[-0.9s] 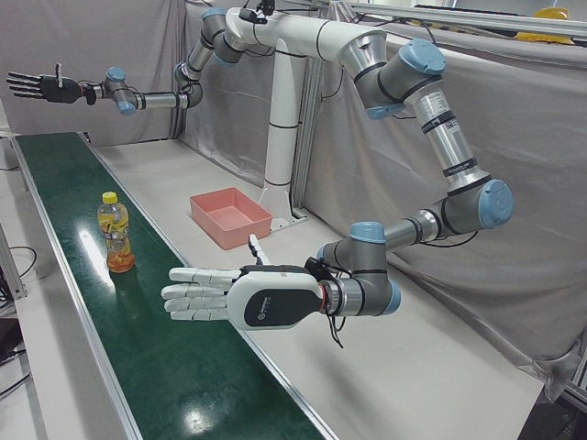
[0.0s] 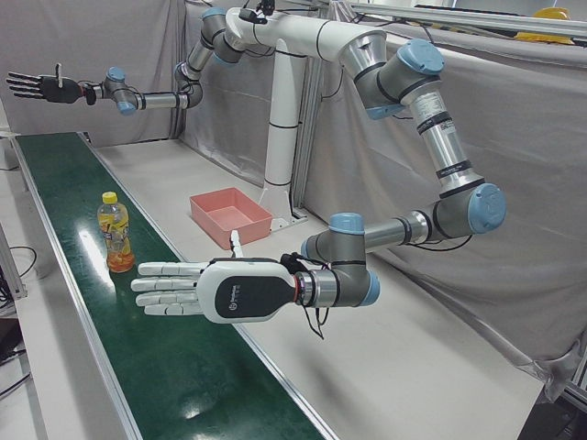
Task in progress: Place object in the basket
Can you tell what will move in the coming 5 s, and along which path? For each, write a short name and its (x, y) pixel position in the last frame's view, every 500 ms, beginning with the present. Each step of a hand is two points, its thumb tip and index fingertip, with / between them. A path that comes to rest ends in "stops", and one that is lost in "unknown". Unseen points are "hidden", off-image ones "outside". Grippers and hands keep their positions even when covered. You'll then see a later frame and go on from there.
yellow-capped drink bottle: (116, 235) (116, 235) (116, 235) (116, 235) (116, 235) (115, 232) (115, 226) (115, 219) (122, 207) (136, 195) (175, 186)
right robot hand: (235, 231)/(138, 269) (214, 231)/(121, 263) (194, 231)/(103, 257) (178, 224)/(86, 250) (163, 216)/(69, 242) (148, 210)/(63, 232) (133, 206)/(78, 215) (119, 201)/(93, 199) (123, 191)/(103, 187) (136, 180)/(119, 176) (176, 173)/(160, 170)

